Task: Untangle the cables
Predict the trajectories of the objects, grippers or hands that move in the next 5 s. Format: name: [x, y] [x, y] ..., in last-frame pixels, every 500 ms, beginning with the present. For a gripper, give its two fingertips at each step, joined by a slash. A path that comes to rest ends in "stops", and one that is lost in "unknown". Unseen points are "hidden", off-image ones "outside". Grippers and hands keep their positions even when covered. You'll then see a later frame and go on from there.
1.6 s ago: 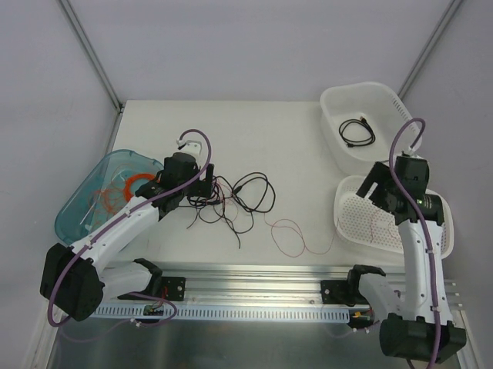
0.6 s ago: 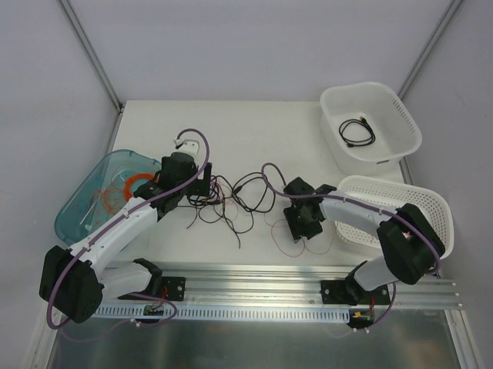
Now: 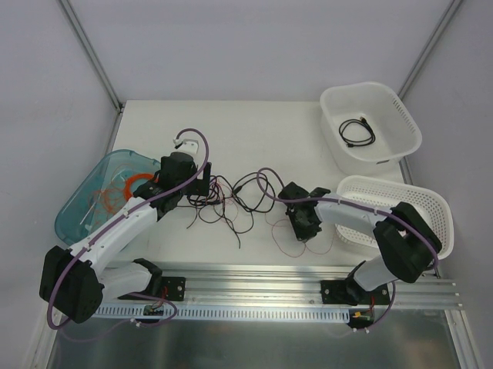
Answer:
thin red wire: [299, 235] [336, 198] [364, 194] [374, 223] [374, 223] hidden hidden [374, 223] hidden hidden hidden
thin red wire: [222, 197] [222, 197] [222, 197] [222, 197] [222, 197] [222, 197] [229, 193] [241, 186] [246, 181] stops
thin red wire: [225, 202] [225, 202] [225, 202] [225, 202] [225, 202] [225, 202] [230, 201] [240, 197] [244, 194] stops
black USB cable: [237, 193] [237, 193] [237, 193] [237, 193] [237, 193] [237, 193] [246, 193] [261, 190] [267, 187] stops
thin black wire: [217, 209] [217, 209] [217, 209] [217, 209] [217, 209] [217, 209] [223, 207] [232, 204] [236, 203] stops
short flat black cable: [216, 206] [216, 206] [216, 206] [216, 206] [216, 206] [216, 206] [221, 201] [230, 194] [235, 191] stops
robot's left gripper: [178, 178]/[205, 183] [178, 178]/[205, 182] [176, 178]/[204, 182] [176, 177]/[204, 181] [179, 178]/[206, 182] [186, 183]/[210, 187] [190, 189]/[212, 193] [192, 189]/[213, 193] [191, 188]/[214, 193] [189, 185]/[212, 190] [186, 184]/[211, 188]
robot's right gripper: [304, 240]/[304, 240] [309, 199]/[309, 199] [394, 193]/[394, 193] [375, 198]/[397, 215] [285, 193]/[306, 190] [236, 191]/[249, 186] [239, 196]/[243, 195] [274, 190]/[278, 190] [260, 177]/[268, 176] [258, 181]/[264, 182] [264, 182]/[264, 182]

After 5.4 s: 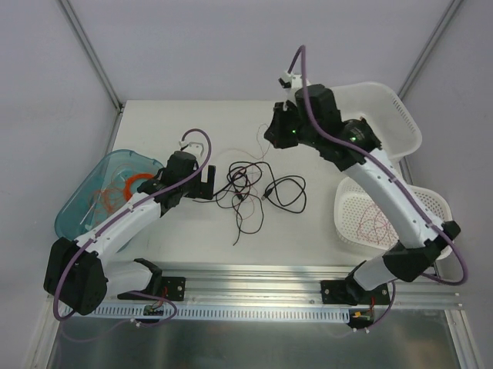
thin red wire: [250, 161] [282, 161] [292, 220] [282, 239] [279, 239] [278, 235] [279, 235] [299, 213] [354, 184] [379, 210] [379, 223]
robot's right gripper: [267, 135]/[267, 135] [314, 124]/[314, 124] [302, 187]/[302, 187] [297, 237]/[298, 236] [290, 241]/[307, 237] [291, 234]/[306, 234] [298, 235]/[300, 236] [306, 208]/[306, 208] [394, 179]/[394, 179] [402, 223]/[403, 224] [375, 194]/[397, 213]

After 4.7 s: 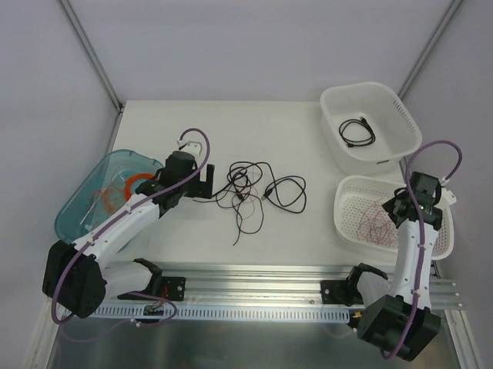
thin red wire: [244, 194] [244, 194] [244, 194] [244, 194] [244, 194] [244, 194] [243, 189] [249, 165] [256, 164] [271, 191] [275, 208]
thin black wire: [236, 203] [236, 203] [236, 203] [236, 203] [236, 203] [236, 203] [236, 201] [243, 180] [249, 184] [250, 191] [250, 191]
short flat black cable: [235, 191] [235, 191] [235, 191] [235, 191] [235, 191] [235, 191] [235, 191] [244, 177] [241, 185] [238, 192] [238, 192]
robot's left gripper: [184, 183]/[210, 187] [184, 183]/[210, 187] [184, 183]/[210, 187] [169, 182]/[197, 182] [166, 182]/[194, 180] [165, 182]/[192, 180] [164, 182]/[192, 180] [164, 181]/[192, 180] [165, 181]/[192, 180] [169, 182]/[196, 181] [171, 183]/[198, 182]
robot's right gripper: [393, 212]/[404, 228] [330, 179]/[352, 186] [255, 197]/[272, 192] [239, 202]/[251, 196] [243, 206]/[252, 198] [245, 205]/[250, 200] [250, 197]/[250, 197] [254, 125]/[254, 125] [280, 105]/[280, 105] [295, 191]/[295, 191] [295, 217]/[315, 212]

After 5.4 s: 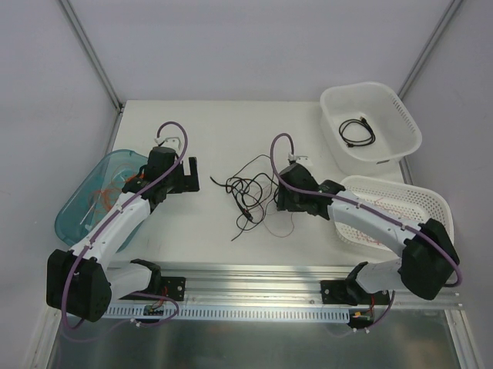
thin red wire: [273, 214] [273, 214] [272, 201] [280, 171] [293, 159] [299, 210] [296, 232] [294, 233] [288, 232] [287, 212] [285, 215]
robot's right gripper: [281, 204]/[295, 204] [276, 206]/[285, 209] [283, 197]/[283, 197] [285, 111]/[285, 111] [314, 131]/[314, 131] [301, 206]/[302, 206] [289, 223]/[305, 223] [284, 224]/[299, 225] [284, 225]/[286, 225] [281, 211]/[281, 211] [302, 195]/[302, 195]

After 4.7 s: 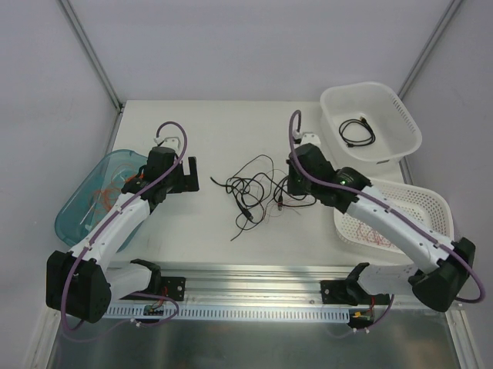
thin red wire: [287, 200] [284, 228] [282, 229] [282, 229] [283, 229] [325, 191] [368, 152] [387, 132] [395, 149] [375, 197] [367, 214]
robot's right gripper: [290, 183]/[290, 183] [298, 216]/[298, 216] [289, 219]/[295, 219] [294, 221]/[300, 222] [298, 218]/[298, 218] [334, 150]/[334, 150] [398, 142]/[398, 142] [418, 115]/[418, 115] [434, 125]/[434, 125] [403, 191]/[404, 192] [375, 193]/[395, 214]

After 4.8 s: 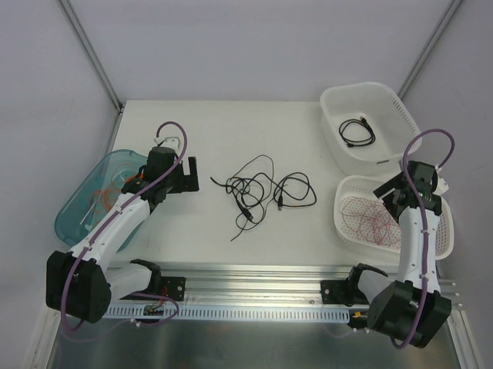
black USB cable: [273, 193] [273, 193] [273, 193] [273, 193] [277, 186] [287, 184] [291, 192] [291, 193] [290, 196] [290, 196] [284, 188]
thin black wire: [250, 191] [250, 191] [250, 191] [250, 188] [256, 156] [267, 134] [263, 164] [266, 155] [276, 182] [279, 187] [271, 170]
short flat black cable: [238, 192] [238, 192] [238, 192] [239, 191] [245, 176] [260, 179] [270, 207] [265, 205] [262, 206] [262, 206] [257, 205]
robot's left gripper: [170, 182]/[197, 181] [171, 183]/[198, 181] [181, 181]/[207, 182] [181, 181]/[207, 182] [180, 181]/[206, 181] [179, 180]/[204, 180] [181, 181]/[206, 181] [186, 179]/[211, 182] [219, 196]/[242, 200] [249, 210]/[256, 210] [249, 162]/[250, 162]
robot's right gripper: [381, 198]/[398, 219] [323, 177]/[349, 181] [282, 174]/[300, 175] [272, 167]/[275, 168] [264, 113]/[264, 113] [304, 97]/[304, 97] [273, 131]/[273, 131] [308, 78]/[308, 78] [295, 150]/[295, 150] [306, 146]/[306, 146] [315, 169]/[315, 169]

